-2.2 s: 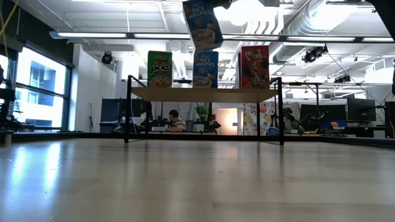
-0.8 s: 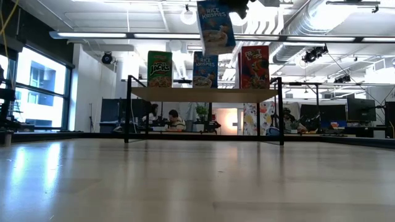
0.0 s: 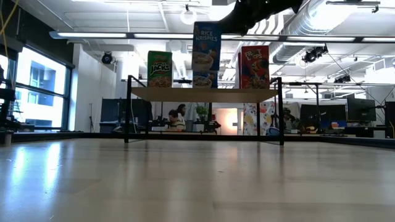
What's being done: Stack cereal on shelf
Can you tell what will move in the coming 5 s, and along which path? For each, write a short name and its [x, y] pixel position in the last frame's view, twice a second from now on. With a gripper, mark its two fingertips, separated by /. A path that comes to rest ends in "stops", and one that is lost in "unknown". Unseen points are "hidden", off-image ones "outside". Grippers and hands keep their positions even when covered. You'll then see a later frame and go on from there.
blue Rice Krispies box: [207, 46] [205, 59] [207, 62] [206, 64] [205, 65] stops
robot's right gripper: [217, 26]/[217, 30] [213, 36]/[214, 39] [215, 40]/[216, 43] [214, 39]/[215, 42] [211, 43]/[213, 46] [212, 44]/[214, 48] [212, 45]/[215, 49] [216, 40]/[219, 44] [217, 28]/[221, 34] [210, 46]/[215, 51] [209, 55]/[215, 59]

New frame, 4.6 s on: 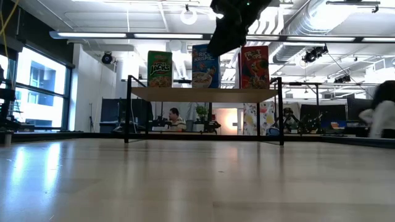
robot's right gripper: [209, 49]/[214, 54] [210, 55]/[215, 59] [209, 56]/[216, 59] [209, 55]/[216, 58] [206, 45]/[213, 49] [234, 22]/[244, 27] [264, 22]/[275, 23] [273, 37]/[284, 36] [280, 44]/[292, 41] [271, 49]/[283, 46] [269, 49]/[280, 47]

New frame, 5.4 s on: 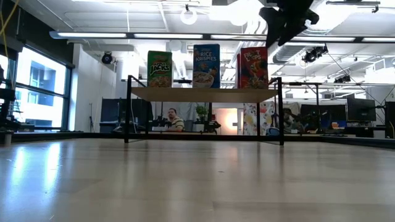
robot's right gripper: [268, 46]/[279, 44] [260, 17]/[270, 20] outside outside outside/[322, 6] [328, 11]/[316, 28] [316, 40]/[306, 54] [313, 58]/[304, 70] stops

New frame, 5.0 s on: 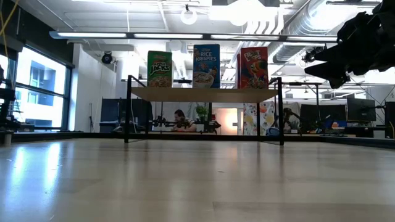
robot's left gripper: outside [150, 2]/outside outside outside outside outside outside outside outside outside outside

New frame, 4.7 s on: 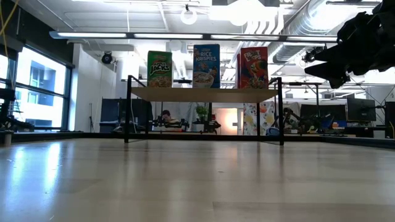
green Apple Jacks box: hidden hidden hidden hidden [17, 51] [92, 46] [122, 54] [135, 56] [152, 49] [155, 51] [157, 57]
robot's left gripper: outside outside outside outside outside [76, 17]/[85, 13] [114, 33]/[115, 30] [133, 39]/[130, 38] [147, 31]/[144, 31] [151, 33]/[148, 33] [154, 40]/[151, 40]

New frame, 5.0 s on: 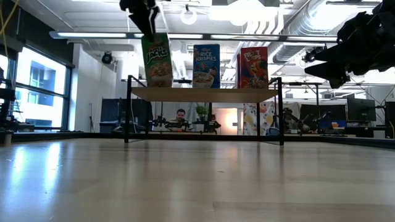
green Apple Jacks box: [157, 57] [157, 63] [157, 66] stops
robot's left gripper: [154, 40]/[151, 40] [153, 47]/[151, 47] [155, 48]/[152, 49] [155, 49]/[152, 49] [155, 49]/[152, 50] [157, 49]/[152, 50] [158, 32]/[154, 32] outside outside [108, 14]/outside [102, 42]/[94, 27]

